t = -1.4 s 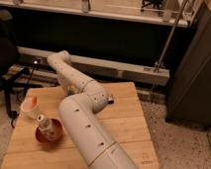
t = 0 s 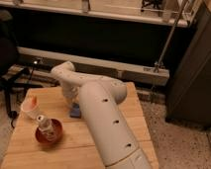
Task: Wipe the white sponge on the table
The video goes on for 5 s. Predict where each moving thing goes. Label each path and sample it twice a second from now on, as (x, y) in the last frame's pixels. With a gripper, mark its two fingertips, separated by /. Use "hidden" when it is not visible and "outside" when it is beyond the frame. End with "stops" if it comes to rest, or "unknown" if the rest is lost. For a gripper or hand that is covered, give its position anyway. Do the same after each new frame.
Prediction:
blue sponge: (75, 110) hidden hidden hidden hidden hidden hidden hidden (69, 98) (72, 102) (76, 108)
robot's right gripper: (76, 108)/(69, 109) (67, 115)/(60, 116) (58, 112)/(51, 113) (57, 108)/(50, 109) (56, 103)/(50, 104) (65, 98)/(59, 99) (65, 98)/(58, 99) (67, 98)/(60, 98) (68, 96)/(62, 97) (65, 95)/(64, 95) (74, 104)/(73, 104)

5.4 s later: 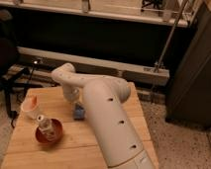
blue sponge: (79, 112) (70, 113) (61, 115) (60, 112) (61, 109) hidden hidden hidden (81, 110) (82, 118) (75, 124)
robot's right gripper: (76, 110)/(74, 110) (67, 116)/(66, 116) (55, 115)/(54, 115) (53, 111)/(52, 112) (57, 106)/(56, 106) (63, 103)/(61, 103) (71, 100)/(69, 100) (76, 101)/(75, 101) (78, 107)/(77, 107) (78, 117)/(77, 117) (67, 124)/(66, 125)

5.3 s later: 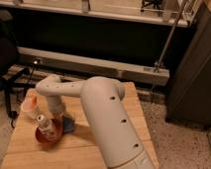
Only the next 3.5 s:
blue sponge: (68, 125) (63, 119) hidden hidden (74, 104) (79, 105) (83, 112) (84, 118)
robot's right gripper: (61, 123)/(60, 124) (56, 118)/(55, 119) (54, 111)/(53, 112) (59, 104)/(58, 104) (70, 102)/(69, 102) (77, 102)/(75, 102) (80, 109)/(79, 109) (79, 118)/(77, 118)

